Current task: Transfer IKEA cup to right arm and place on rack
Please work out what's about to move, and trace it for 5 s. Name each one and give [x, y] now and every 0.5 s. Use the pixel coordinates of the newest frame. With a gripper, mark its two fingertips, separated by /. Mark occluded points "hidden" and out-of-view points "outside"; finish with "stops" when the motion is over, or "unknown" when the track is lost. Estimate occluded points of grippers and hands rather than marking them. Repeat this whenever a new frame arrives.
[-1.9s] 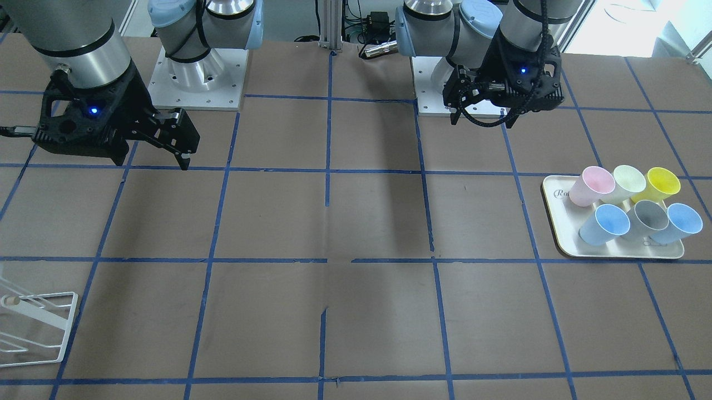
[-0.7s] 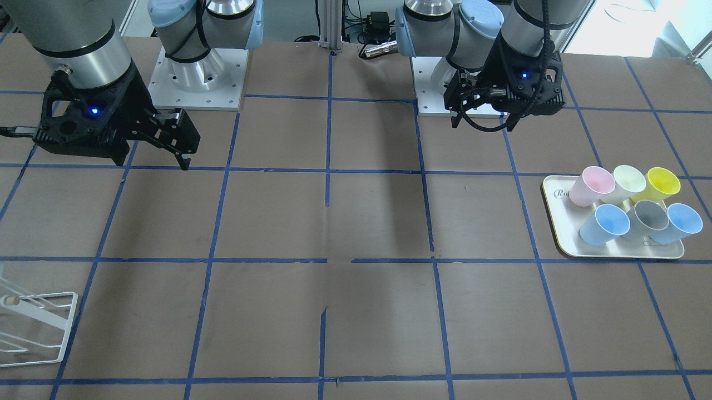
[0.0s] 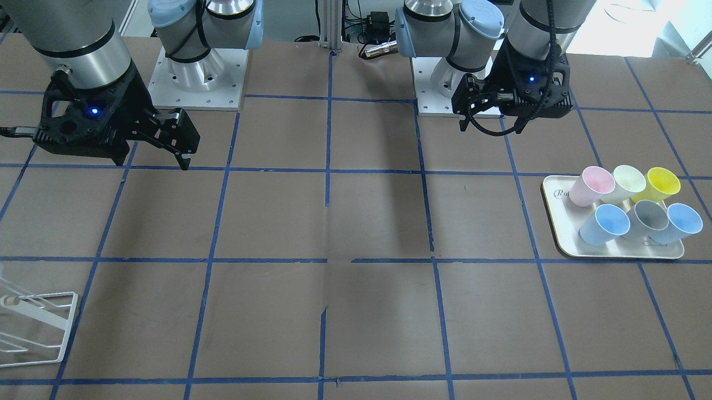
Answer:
light blue cup: [604, 224] [604, 224] [604, 224] [604, 224] [604, 224] [604, 224] [604, 224] [604, 224] [603, 223] [600, 221] [586, 208]
robot's left gripper: [514, 131]/[464, 129] [545, 141]/[496, 136] [600, 159]/[551, 147] [650, 182]/[603, 165] [669, 211]/[625, 192] [672, 237]/[629, 217] [657, 244]/[621, 225] [646, 239]/[616, 222] [636, 241]/[608, 223] [619, 235]/[611, 229] [617, 229]/[616, 228]

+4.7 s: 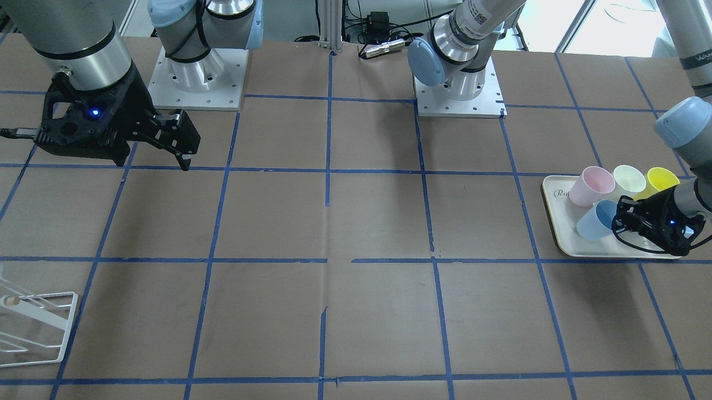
light blue cup: [599, 220] [576, 198] [554, 176] [532, 154] [481, 132] [428, 110] [376, 88] [358, 72] [344, 58] [336, 48] [337, 46]
robot's left gripper: [614, 230]/[613, 229] [621, 227]/[620, 226] [599, 199]/[598, 198] [539, 166]/[539, 165] [463, 131]/[463, 130] [404, 118]/[405, 117] [371, 99]/[372, 98] [359, 90]/[359, 89] [340, 73]/[340, 71] stops
robot's right gripper: [185, 165]/[126, 161] [184, 167]/[124, 163] [194, 169]/[134, 171] [219, 156]/[161, 178] [246, 122]/[201, 166] [272, 94]/[241, 147] [271, 81]/[253, 135] [301, 65]/[292, 121] [332, 14]/[332, 69] [327, 13]/[328, 70] [330, 17]/[331, 62]

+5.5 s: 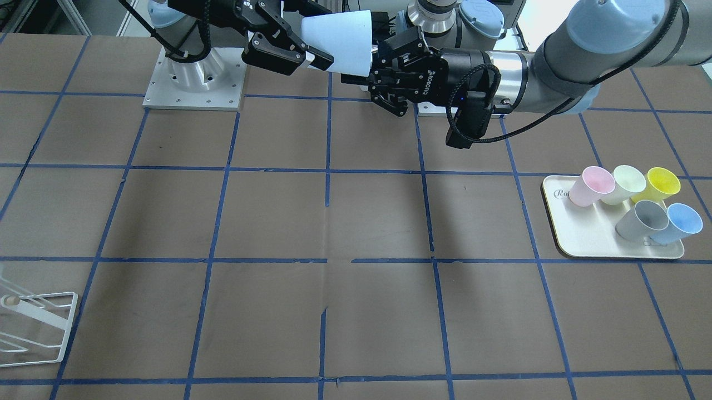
light blue cup: [337, 43] [333, 41] [233, 91] [121, 148] [22, 198] hidden hidden [3, 276] [9, 280] [15, 279] [20, 279]
robot's left gripper: [339, 73]/[340, 66] [344, 88]/[348, 50] [365, 106]/[374, 57] [382, 114]/[391, 57] [405, 107]/[402, 52] [462, 133]/[432, 101] [509, 135]/[467, 121] [523, 165]/[477, 163] [501, 153]/[454, 152] [488, 143]/[439, 142] [494, 140]/[447, 140]
robot's right gripper: [329, 17]/[331, 60] [326, 18]/[327, 57] [256, 55]/[246, 95] [137, 120]/[115, 156] [11, 178]/outside outside outside outside outside outside [52, 196]/outside

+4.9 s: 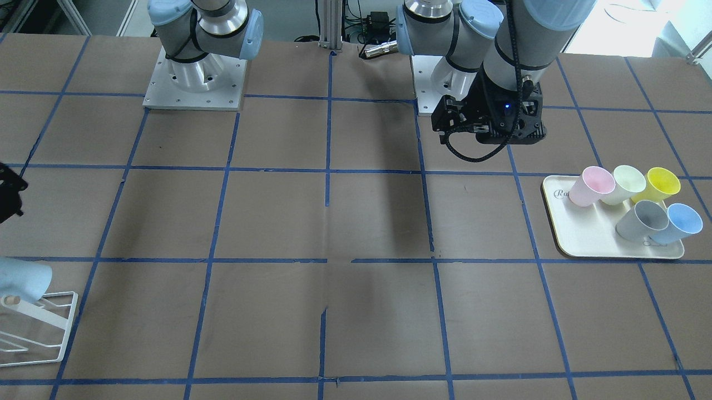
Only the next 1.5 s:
robot's left gripper: [491, 141]/[443, 140] [500, 135]/[452, 136] [501, 132]/[453, 132] [502, 130]/[454, 131]
robot's right gripper: [15, 214]/outside [163, 178]/[99, 205] [221, 183]/[162, 196] [193, 178]/[132, 184]

